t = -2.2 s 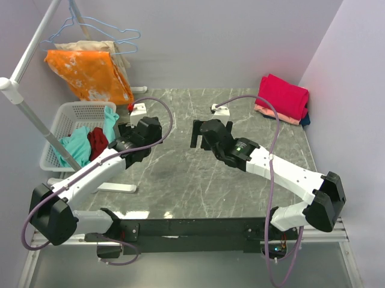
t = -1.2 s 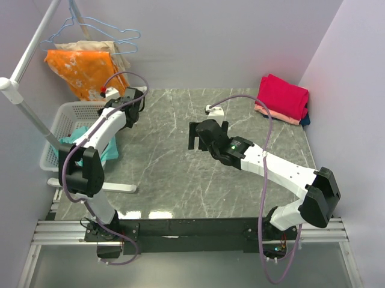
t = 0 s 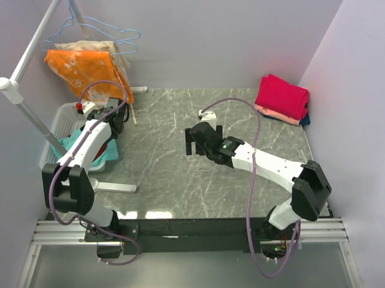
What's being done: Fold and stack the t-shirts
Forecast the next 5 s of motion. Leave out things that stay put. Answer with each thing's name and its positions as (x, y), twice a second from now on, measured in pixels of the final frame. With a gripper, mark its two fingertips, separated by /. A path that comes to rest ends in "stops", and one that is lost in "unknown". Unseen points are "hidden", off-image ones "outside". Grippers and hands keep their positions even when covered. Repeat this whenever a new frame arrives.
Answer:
dark red t-shirt: (98, 143) (98, 143) (98, 142) (98, 132) (110, 102) (157, 103) (211, 130) (202, 152) stops
teal t-shirt: (85, 147) (86, 146) (87, 145) (88, 145) (96, 145) (96, 143) stops
robot's left gripper: (95, 145)/(104, 136) (95, 150)/(104, 142) (100, 149)/(100, 149) (97, 115)/(97, 115) (88, 69)/(88, 69) (175, 63)/(175, 63) (190, 115)/(191, 116) (149, 146)/(168, 142) (131, 151)/(149, 142) (111, 147)/(126, 137) (111, 141)/(123, 134)
robot's right gripper: (190, 146)/(210, 144) (189, 148)/(209, 145) (191, 148)/(211, 146) (190, 150)/(210, 148) (191, 149)/(211, 148) (209, 137)/(228, 142) (227, 134)/(246, 144) (223, 142)/(242, 149) (217, 146)/(235, 151) stops

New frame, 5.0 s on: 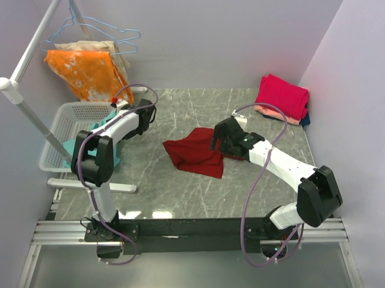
dark red t-shirt: (202, 152) (202, 152) (202, 152) (202, 152) (202, 152) (202, 152) (202, 152) (202, 152) (202, 151) (203, 144) (208, 140)
teal t-shirt: (95, 141) (95, 141) (94, 142) (94, 139) (97, 133) (85, 142) (82, 144) stops
robot's left gripper: (111, 141)/(123, 134) (109, 138)/(111, 137) (105, 137)/(105, 137) (92, 121)/(92, 121) (64, 125)/(64, 125) (53, 136)/(60, 121) (96, 121)/(112, 109) (133, 133)/(149, 129) (156, 139)/(171, 138) (156, 137)/(171, 135) (168, 142)/(183, 143)
robot's right gripper: (214, 147)/(232, 151) (213, 144)/(231, 148) (212, 146)/(229, 150) (210, 146)/(227, 150) (209, 146)/(226, 149) (207, 144)/(224, 147) (207, 143)/(225, 147) (216, 142)/(231, 147) (214, 143)/(219, 143) (214, 134)/(214, 134) (211, 105)/(216, 106)

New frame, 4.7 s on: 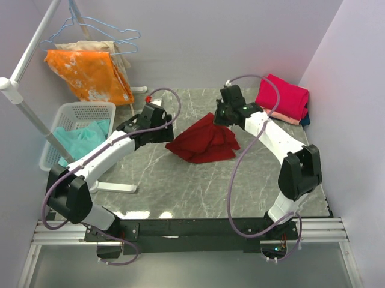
dark red t-shirt: (205, 140) (210, 139) (210, 139) (210, 139) (206, 140) (203, 136) (195, 131) (190, 128) (183, 120) (190, 120) (251, 158)
robot's left gripper: (158, 138)/(173, 137) (171, 139)/(186, 140) (197, 120)/(211, 119) (209, 127)/(221, 128) (205, 124)/(207, 124) (201, 112)/(201, 112) (166, 103)/(166, 103) (142, 99)/(142, 99) (104, 89)/(104, 89) (79, 105)/(82, 102) (118, 121)/(121, 120)
robot's right gripper: (215, 122)/(215, 122) (213, 112)/(216, 113) (236, 129)/(242, 132) (242, 134)/(247, 138) (240, 143)/(246, 146) (234, 140)/(241, 145) (229, 133)/(236, 138) (232, 132)/(232, 132) (253, 106)/(253, 106) (282, 95)/(282, 95) (269, 109)/(269, 109)

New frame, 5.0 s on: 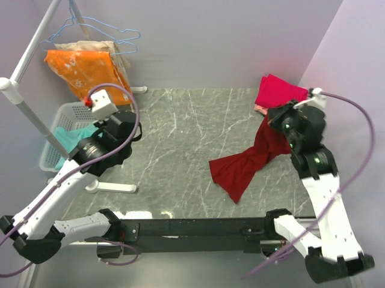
dark red t-shirt: (251, 158) (248, 160) (247, 161) (248, 161) (249, 157) (239, 153) (218, 144) (223, 136) (219, 131) (218, 139) (216, 148)
robot's left gripper: (118, 121)/(121, 120) (166, 139)/(180, 139) (197, 171)/(211, 177) (216, 179)/(227, 186) (220, 183)/(220, 183) (181, 150)/(181, 150) (133, 132)/(133, 132) (125, 126)/(125, 126) (120, 136)/(120, 136) (153, 153)/(153, 153) (141, 148)/(141, 148)
robot's right gripper: (269, 109)/(269, 109) (259, 123)/(259, 123) (262, 125)/(262, 125) (266, 126)/(266, 126) (267, 127)/(267, 127) (269, 130)/(269, 130) (272, 129)/(272, 129) (281, 111)/(281, 111) (290, 114)/(290, 114) (260, 136)/(260, 136) (257, 122)/(257, 122)

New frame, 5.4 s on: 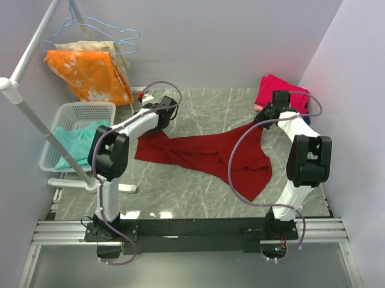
robot's left gripper: (138, 132)/(149, 128) (134, 131)/(143, 127) (137, 140)/(144, 137) (136, 142)/(142, 138) (137, 144)/(142, 141) (137, 141)/(139, 139) (137, 138)/(138, 138) (135, 143)/(140, 140) (136, 145)/(141, 142) (139, 142)/(139, 142) (134, 130)/(134, 130)

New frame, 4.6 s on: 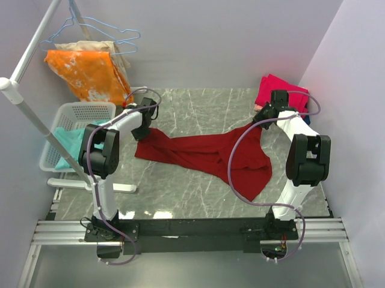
dark red t-shirt: (214, 155) (211, 154) (210, 154) (208, 154) (208, 154) (208, 154) (208, 154) (206, 149) (205, 136) (205, 128) (212, 138)
robot's left gripper: (139, 140)/(139, 140) (133, 130)/(133, 130) (132, 130)/(132, 130) (131, 126)/(131, 126) (128, 118)/(128, 118) (129, 119)/(129, 119) (129, 121)/(129, 121) (128, 116)/(128, 116) (105, 78)/(105, 78) (68, 68)/(68, 68) (76, 64)/(76, 64)
robot's right gripper: (252, 123)/(252, 123) (252, 123)/(252, 123) (251, 124)/(251, 124) (255, 123)/(258, 126) (259, 145)/(262, 148) (254, 161)/(257, 163) (250, 164)/(250, 164) (261, 134)/(261, 134) (306, 91)/(306, 91) (343, 75)/(343, 75) (356, 77)/(356, 77)

